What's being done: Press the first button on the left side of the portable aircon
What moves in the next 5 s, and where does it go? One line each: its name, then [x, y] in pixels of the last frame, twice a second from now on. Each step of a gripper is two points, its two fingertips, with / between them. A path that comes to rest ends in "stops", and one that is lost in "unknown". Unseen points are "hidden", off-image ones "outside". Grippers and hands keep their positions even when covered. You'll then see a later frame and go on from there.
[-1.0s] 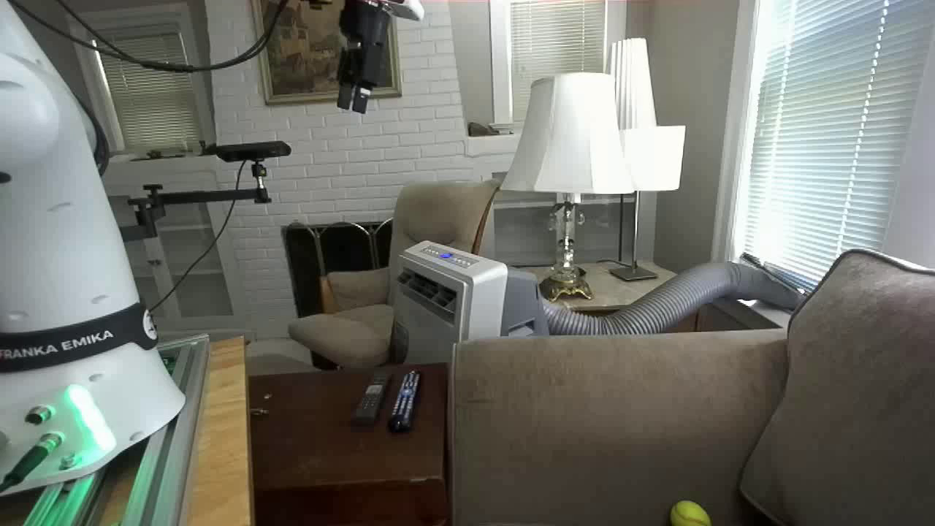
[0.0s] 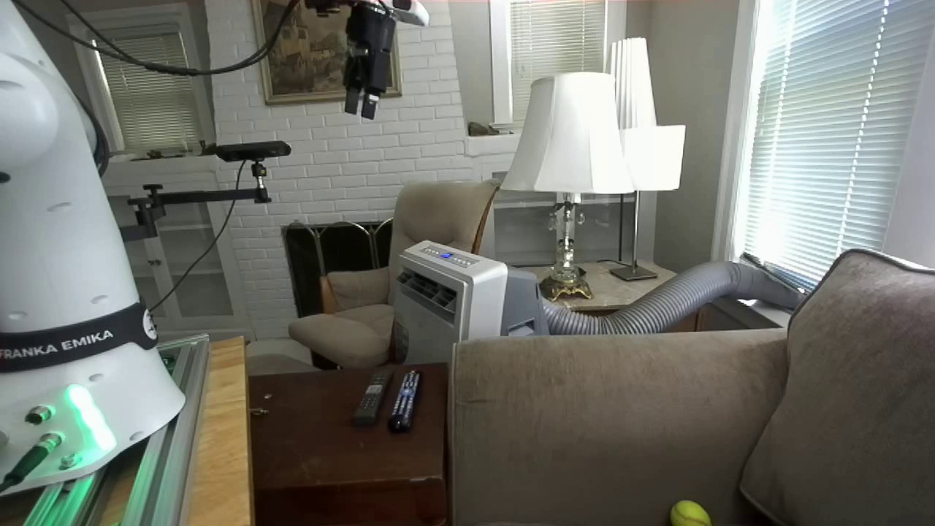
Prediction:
gripper: [369, 118]/[353, 115] [406, 145]/[384, 138] [428, 169]/[401, 161] [426, 191]/[399, 185] [423, 204]/[397, 198] [421, 212]/[405, 208] [420, 226]/[418, 225] [422, 239]/[421, 239] [422, 240]/[421, 240] [425, 242]/[424, 242] [428, 246]/[427, 246]

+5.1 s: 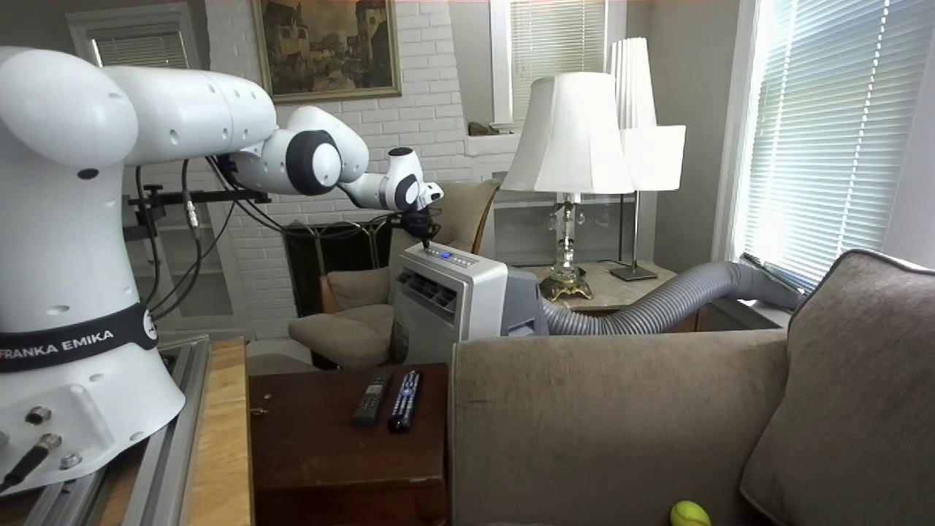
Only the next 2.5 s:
gripper: [428, 246]/[427, 246] [428, 246]/[427, 246] [424, 231]/[424, 231] [442, 176]/[441, 176] [459, 123]/[443, 123] [455, 73]/[431, 77]

